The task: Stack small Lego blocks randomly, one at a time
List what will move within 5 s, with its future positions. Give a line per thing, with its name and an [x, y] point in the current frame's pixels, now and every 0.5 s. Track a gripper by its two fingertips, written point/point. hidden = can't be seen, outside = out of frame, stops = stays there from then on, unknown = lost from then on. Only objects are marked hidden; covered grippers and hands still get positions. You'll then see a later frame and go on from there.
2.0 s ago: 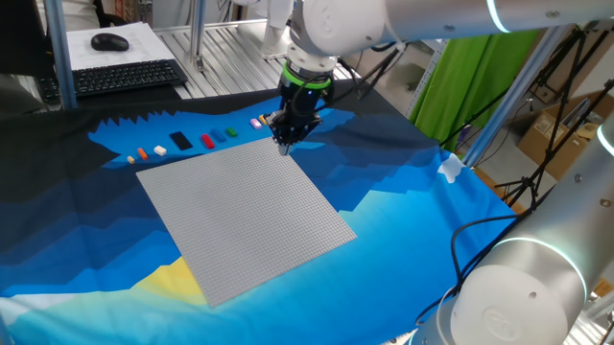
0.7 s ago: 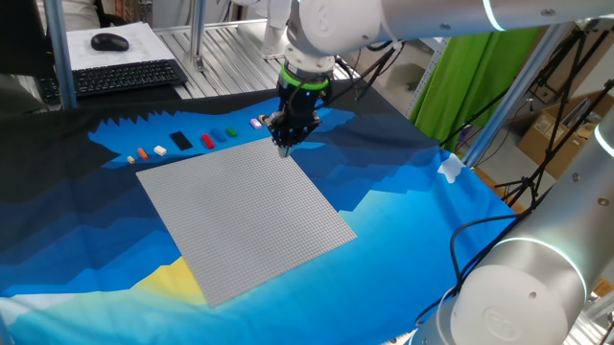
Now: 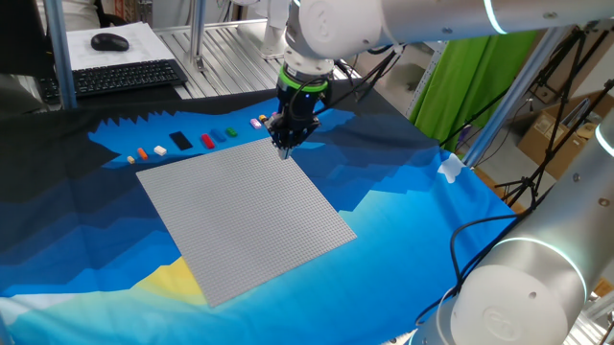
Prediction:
gripper: [282, 156]/[282, 156] [282, 157]/[282, 157] [282, 156]/[282, 156] [282, 156]/[282, 156] [282, 156]/[282, 156] [272, 145]/[272, 145] [261, 131]/[261, 131] [249, 122]/[249, 122] [244, 113]/[244, 113] stops

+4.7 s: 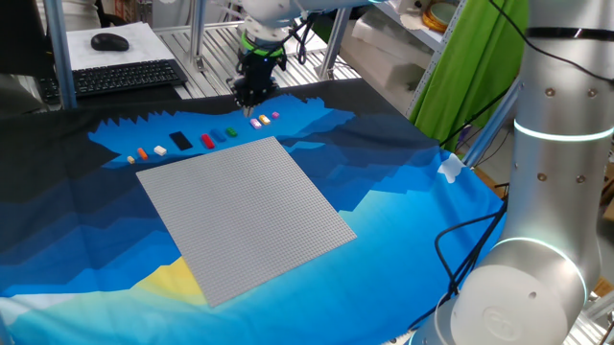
gripper: [244, 113]/[244, 113] [246, 114]/[246, 114] [231, 106]/[231, 106] [218, 104]/[218, 104] [213, 105]/[220, 104] [215, 107]/[223, 106] [216, 106]/[223, 106] [215, 106]/[222, 105] [213, 107]/[220, 106] [204, 115]/[211, 115] [201, 124]/[208, 124]

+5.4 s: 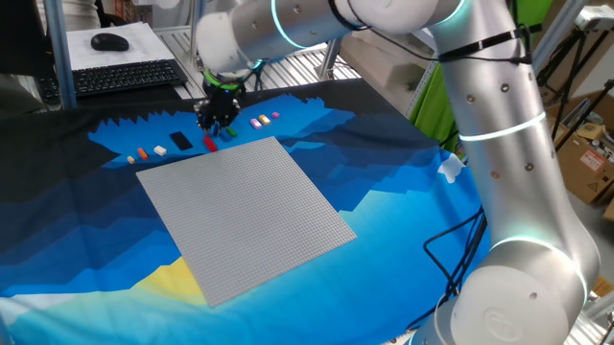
gripper: [207, 136]/[214, 135] [204, 126]/[211, 126] [207, 125]/[214, 124] [213, 122]/[220, 121] [220, 126]/[227, 125] [219, 127]/[225, 125] [218, 128]/[225, 127] [218, 131]/[225, 129] [218, 132]/[224, 130] [219, 130]/[223, 129] [226, 128]/[231, 127]

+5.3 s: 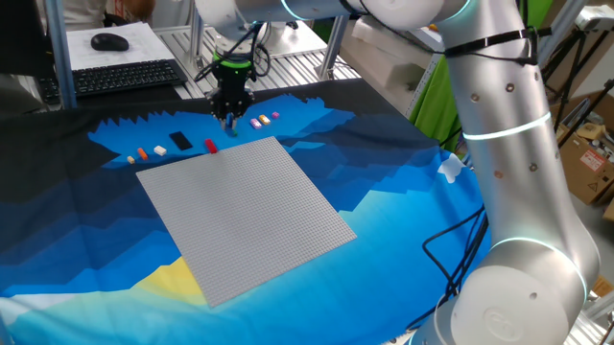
blue Lego brick: [229, 127] [230, 126] [231, 126] [230, 126] [233, 134] [237, 148] [239, 157] [240, 161] [240, 164] stops
gripper: [224, 127]/[228, 126] [225, 128]/[230, 127] [226, 128]/[231, 127] [224, 127]/[229, 127] [228, 136]/[233, 135] [234, 149]/[239, 148] [236, 159]/[241, 158] stops

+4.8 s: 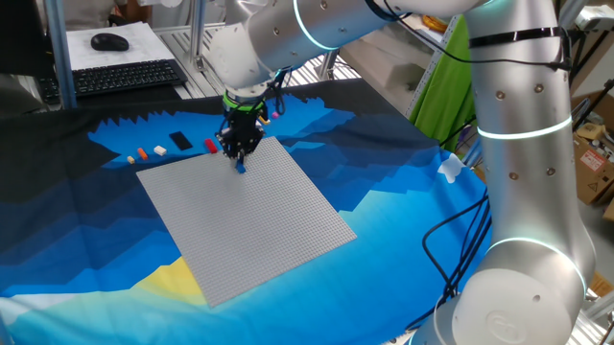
gripper: [235, 163]/[240, 162] [235, 163]/[240, 162] [232, 165]/[242, 162] [230, 163]/[243, 160] [237, 161]/[237, 161] [238, 163]/[238, 163] [239, 158]/[239, 158] [240, 151]/[240, 151] stops

